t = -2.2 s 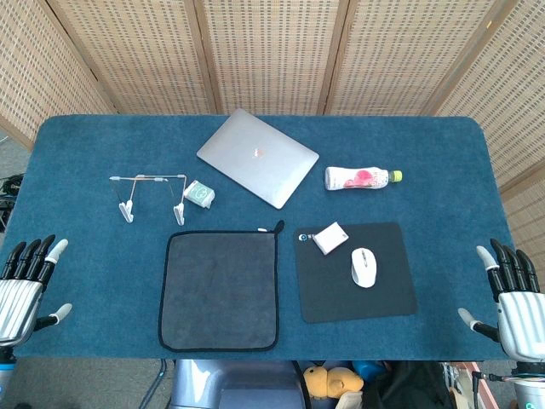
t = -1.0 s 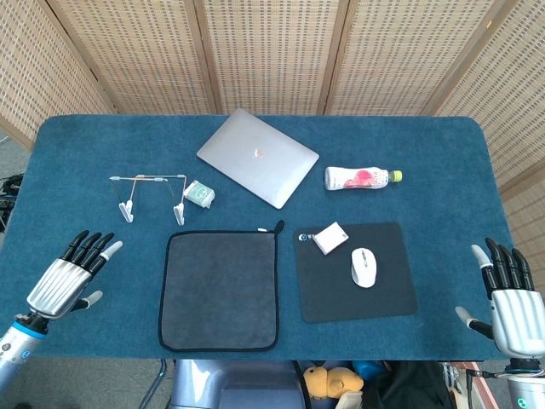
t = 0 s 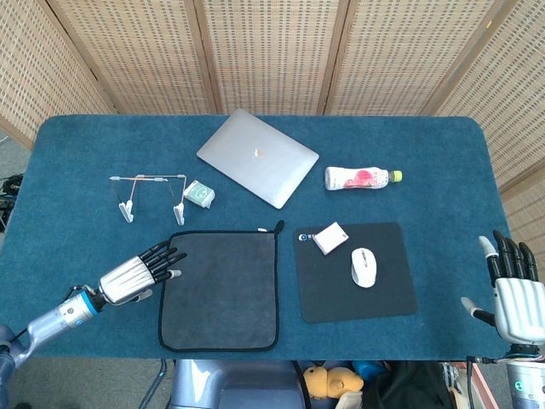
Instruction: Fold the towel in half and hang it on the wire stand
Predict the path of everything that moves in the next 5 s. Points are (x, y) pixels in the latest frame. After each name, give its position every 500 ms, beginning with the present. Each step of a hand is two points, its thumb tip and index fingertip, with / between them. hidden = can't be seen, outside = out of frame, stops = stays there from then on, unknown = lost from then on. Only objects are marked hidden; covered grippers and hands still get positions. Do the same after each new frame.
grey and blue towel: (220, 291) (220, 291) (220, 291) (220, 291) (220, 291) (220, 291) (223, 291) (227, 291) (232, 291) (238, 290) (242, 290)
left robot hand: (152, 292)/(180, 273) (158, 290)/(185, 270) (163, 288)/(188, 272) (163, 289)/(185, 275) (167, 288)/(181, 280) (173, 287)/(182, 283) (187, 287)/(195, 283) (207, 287)/(215, 283) (227, 283)/(234, 280) (245, 282)/(253, 279) (258, 280)/(266, 278)
right robot hand: (463, 299)/(481, 238) (465, 297)/(484, 236) (466, 298)/(485, 236) (465, 298)/(485, 237) (466, 298)/(485, 237) (465, 299)/(485, 237) (465, 299)/(485, 237) (466, 299)/(486, 237) (470, 296)/(492, 235) (473, 295)/(496, 233) (476, 294)/(502, 233)

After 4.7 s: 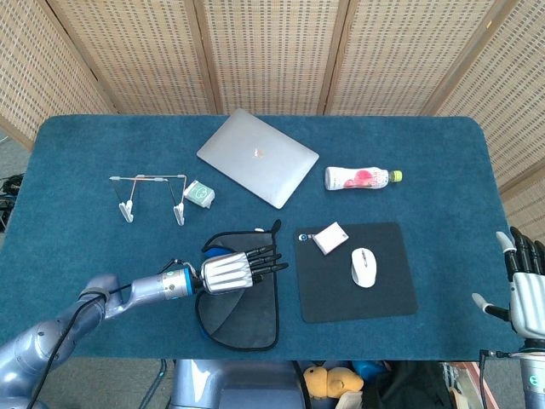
left robot hand: (252, 281)/(260, 279) (262, 279)/(270, 278) (267, 280)/(301, 272) (239, 282)/(272, 272) (205, 291)/(234, 281) (209, 295)/(226, 291) (216, 302)/(224, 300) (232, 310)/(240, 308) (254, 334)/(263, 333) (266, 348)/(275, 348) (273, 352)/(303, 356)

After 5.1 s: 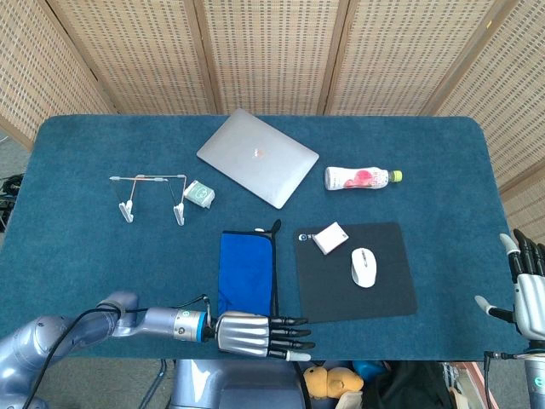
left robot hand: (274, 353)/(310, 357) (278, 299)/(308, 290) (254, 261)/(275, 239) (241, 243)/(257, 215) (236, 238)/(249, 210) (234, 240)/(244, 217) (227, 240)/(236, 221) (222, 240)/(232, 216) (219, 244)/(229, 219) (221, 247)/(230, 227) (221, 249)/(229, 234)

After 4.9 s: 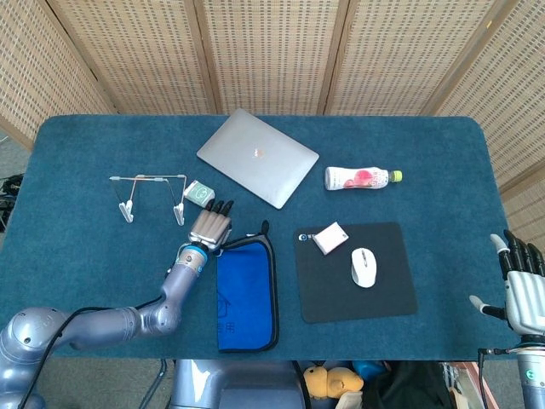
grey and blue towel: (247, 294) (247, 294) (243, 230) (220, 176) (167, 157) (134, 155) (127, 165) (125, 184) (125, 201) (140, 202) (140, 198)
left robot hand: (221, 250)/(229, 233) (222, 249)/(231, 234) (219, 195)/(225, 180) (186, 156)/(188, 142) (134, 141)/(131, 127) (103, 147)/(97, 136) (91, 166)/(85, 155) (89, 195)/(83, 185) (89, 226)/(85, 216) (98, 239)/(101, 176) (83, 241)/(80, 175)
right robot hand: (471, 297)/(492, 235) (471, 297)/(492, 235) (472, 297)/(494, 235) (471, 298)/(491, 236) (465, 301)/(483, 238) (462, 302)/(479, 239) (460, 303)/(478, 240) (461, 305)/(478, 242) (461, 309)/(479, 245) stops

